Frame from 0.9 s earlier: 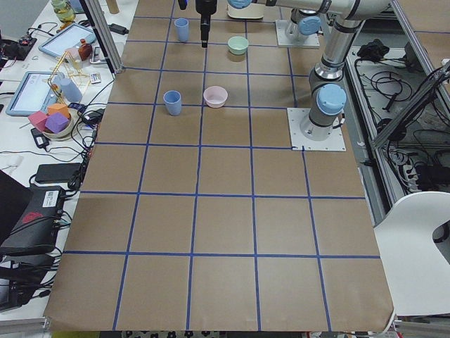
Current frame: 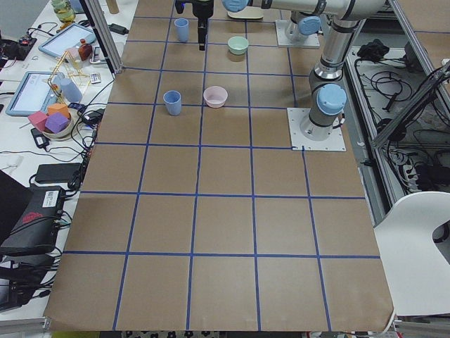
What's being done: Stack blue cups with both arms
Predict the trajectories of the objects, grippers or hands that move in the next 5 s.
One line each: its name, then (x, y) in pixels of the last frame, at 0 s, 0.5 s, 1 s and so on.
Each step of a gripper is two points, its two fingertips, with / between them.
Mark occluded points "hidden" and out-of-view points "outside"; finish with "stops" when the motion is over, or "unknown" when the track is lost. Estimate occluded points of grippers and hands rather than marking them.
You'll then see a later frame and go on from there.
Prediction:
blue cup: (172, 103) (172, 103) (172, 103) (173, 98) (174, 91) (181, 83) (192, 75) (202, 66) stops
right gripper: (202, 51)/(202, 46) (188, 72)/(188, 68) (174, 94)/(175, 90) (171, 95)/(172, 92) (173, 88)/(173, 85) (180, 79)/(180, 76) (190, 70)/(190, 67) (200, 61)/(200, 58) (192, 60)/(192, 56) (192, 58)/(193, 54) (202, 55)/(202, 51)

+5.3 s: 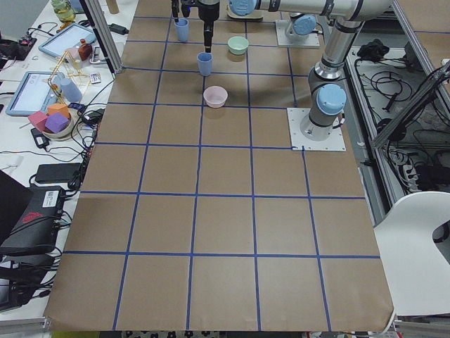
blue cup: (181, 30) (181, 30) (183, 29) (185, 29) (186, 29) (192, 34) (198, 40) (204, 46) (204, 52) (205, 56) (205, 56)
left gripper: (176, 22)/(176, 19) (179, 25)/(179, 22) (181, 25)/(181, 22) (184, 24)/(184, 21) (186, 23)/(186, 20) (192, 28)/(192, 26) (198, 33)/(198, 31) (203, 38)/(203, 36) (197, 31)/(197, 28) (192, 24)/(192, 21) (189, 20)/(189, 18)

